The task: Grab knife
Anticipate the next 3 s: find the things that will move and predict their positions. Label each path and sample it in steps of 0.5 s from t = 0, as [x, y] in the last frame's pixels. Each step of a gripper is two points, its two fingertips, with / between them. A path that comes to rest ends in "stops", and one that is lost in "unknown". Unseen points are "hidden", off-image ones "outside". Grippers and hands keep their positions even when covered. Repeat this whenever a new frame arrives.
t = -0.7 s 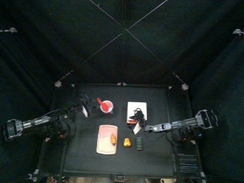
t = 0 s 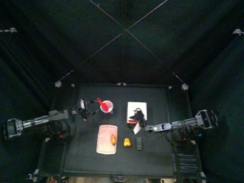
left gripper: [99, 109]/[97, 101] [99, 106]/[96, 100] [99, 104]/[96, 99] [99, 102]/[97, 99] stops

